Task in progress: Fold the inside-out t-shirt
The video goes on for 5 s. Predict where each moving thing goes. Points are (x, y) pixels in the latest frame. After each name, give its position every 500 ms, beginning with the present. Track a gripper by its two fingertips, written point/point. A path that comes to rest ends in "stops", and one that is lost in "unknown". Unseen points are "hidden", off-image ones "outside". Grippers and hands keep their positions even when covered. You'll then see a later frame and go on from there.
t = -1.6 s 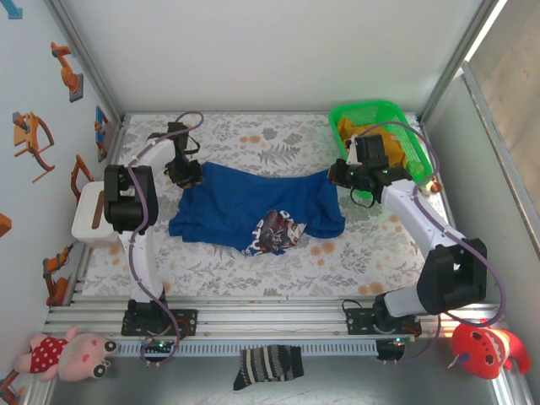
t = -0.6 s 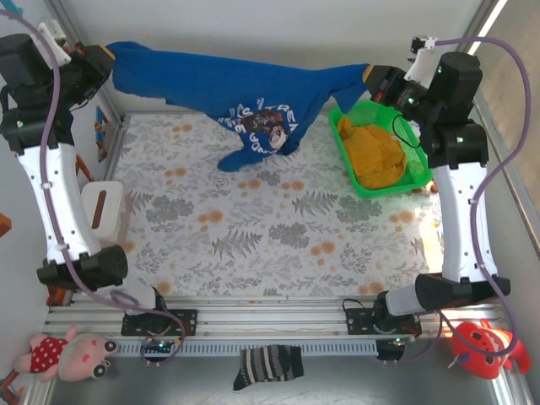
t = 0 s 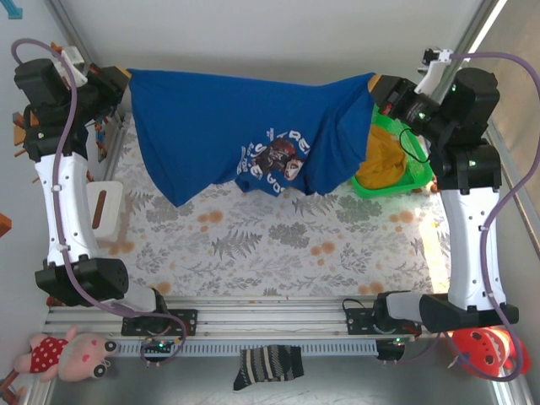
blue t-shirt: (250, 131) (252, 140) (253, 148) (255, 149) (257, 115) (259, 126) (262, 177) (261, 184) (261, 186) (260, 191) (255, 197)
robot's left gripper: (129, 75)/(129, 75) (146, 100)/(146, 100) (131, 83)/(131, 83) (151, 100)/(151, 100) (147, 36)/(147, 36) (177, 157)/(177, 157) (176, 200)/(176, 200) (155, 207)/(168, 192) (190, 192)/(202, 179) (188, 225)/(201, 211) (163, 153)/(176, 144)
robot's right gripper: (371, 81)/(371, 81) (365, 93)/(365, 93) (389, 80)/(389, 80) (358, 84)/(358, 84) (352, 26)/(352, 26) (315, 172)/(315, 173) (304, 248)/(304, 248) (312, 233)/(321, 233) (292, 222)/(298, 223) (294, 256)/(300, 258) (297, 205)/(305, 207)

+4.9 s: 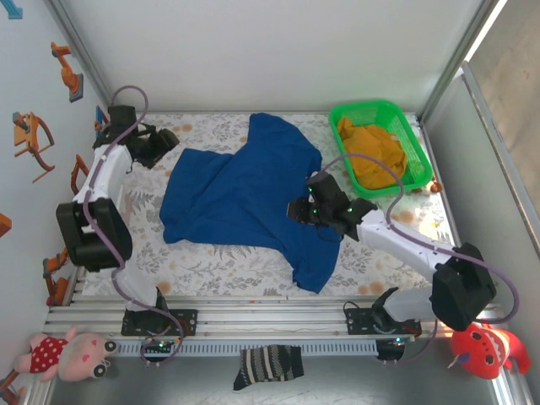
robot's left gripper: (163, 156)/(177, 145) (173, 160)/(186, 153) (182, 162)/(188, 159) (173, 145)/(173, 145) (172, 148)/(184, 140) (177, 156)/(194, 153) (186, 159)/(186, 159) (165, 145)/(165, 145) (156, 149)/(165, 140) (163, 196)/(174, 185) (161, 214)/(175, 207)
robot's right gripper: (291, 211)/(300, 213) (303, 212)/(312, 215) (308, 223)/(316, 226) (313, 225)/(320, 229) (313, 225)/(320, 229) (313, 225)/(321, 229) (317, 227)/(324, 231) (319, 227)/(326, 231) (317, 223)/(324, 227) (312, 215)/(321, 218) (311, 230)/(322, 233)

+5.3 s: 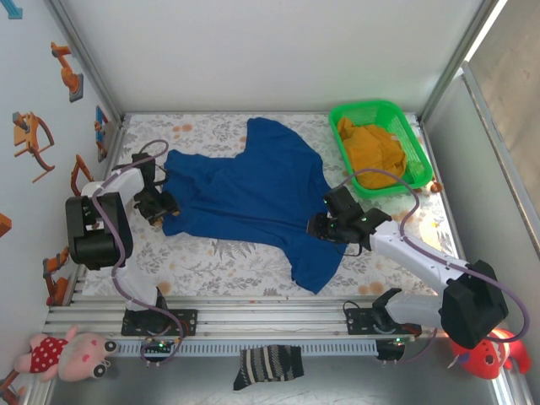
robot's left gripper: (163, 220)/(175, 215) (168, 206)/(169, 206) (160, 234)/(161, 232) (160, 232)/(161, 231) (159, 227)/(159, 226) (152, 218)/(152, 218) (165, 231)/(174, 220) (153, 238)/(163, 227) (166, 234)/(170, 230) (163, 221)/(163, 221) (161, 221)/(161, 221)
robot's right gripper: (312, 229)/(322, 231) (312, 228)/(323, 230) (315, 233)/(330, 237) (320, 259)/(337, 261) (334, 268)/(334, 268) (343, 259)/(343, 259) (347, 249)/(347, 249) (350, 248)/(350, 248) (349, 248)/(349, 248) (339, 255)/(353, 260) (330, 272)/(345, 275)

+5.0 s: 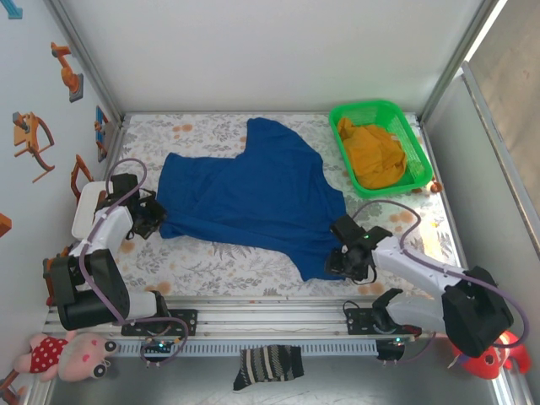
blue t-shirt: (256, 200) (255, 197) (281, 184) (298, 177) (300, 181) (301, 184) (301, 184) (301, 184) (301, 184) (296, 177) (288, 164)
robot's left gripper: (161, 220)/(161, 220) (161, 211)/(161, 211) (139, 134)/(140, 131) (174, 163)/(179, 153) (237, 202)/(248, 197) (244, 204)/(254, 201) (247, 206)/(256, 205) (249, 207)/(255, 206) (251, 203)/(254, 203) (245, 190)/(245, 190) (195, 147)/(195, 147)
robot's right gripper: (331, 271)/(345, 275) (327, 247)/(327, 247) (376, 106)/(376, 106) (358, 146)/(358, 146) (359, 160)/(359, 161) (360, 160)/(360, 160) (361, 160)/(361, 160) (361, 160)/(361, 160) (361, 160)/(361, 160) (365, 157)/(366, 157) (388, 144)/(388, 145)

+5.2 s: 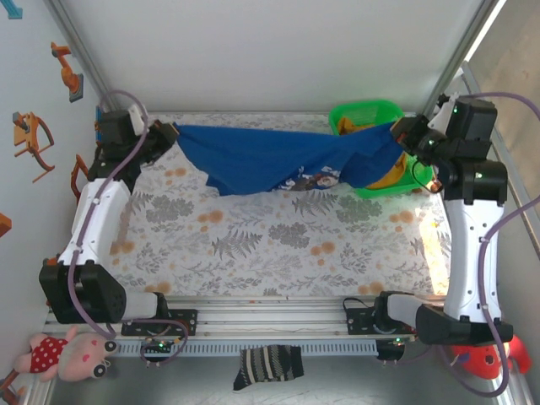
blue t-shirt: (285, 159) (287, 175) (294, 189) (294, 190) (294, 190) (294, 190) (294, 190) (294, 190) (294, 190) (294, 190) (281, 162)
robot's left gripper: (175, 131)/(175, 131) (196, 138)/(196, 138) (234, 156)/(234, 156) (223, 171)/(231, 165) (218, 185)/(228, 180) (224, 177)/(232, 172) (221, 178)/(229, 174) (225, 182)/(232, 178) (229, 178)/(235, 174) (226, 185)/(230, 183) (224, 169)/(224, 169)
robot's right gripper: (395, 127)/(395, 127) (381, 147)/(381, 147) (376, 169)/(376, 169) stops

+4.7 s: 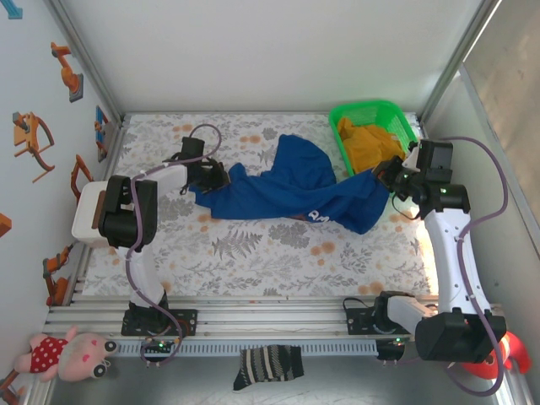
blue t-shirt: (294, 190) (271, 143) (249, 99) (241, 111) (247, 112) (253, 113) (262, 138) (257, 125) (257, 112) (256, 146) (256, 185)
robot's left gripper: (229, 182)/(229, 182) (200, 145)/(200, 145) (108, 43)/(108, 43) (77, 39)/(77, 39) (114, 74)/(114, 74) (105, 65)/(105, 65) (105, 67)/(105, 67) (139, 54)/(139, 54) (115, 45)/(115, 45) (153, 184)/(153, 184) (157, 218)/(157, 218)
robot's right gripper: (375, 171)/(375, 171) (383, 151)/(383, 151) (416, 67)/(416, 67) (428, 55)/(428, 55) (404, 73)/(404, 74) (419, 73)/(419, 73) (423, 69)/(423, 69) (380, 28)/(380, 28) (390, 26)/(390, 26) (335, 216)/(335, 216) (344, 251)/(344, 251)

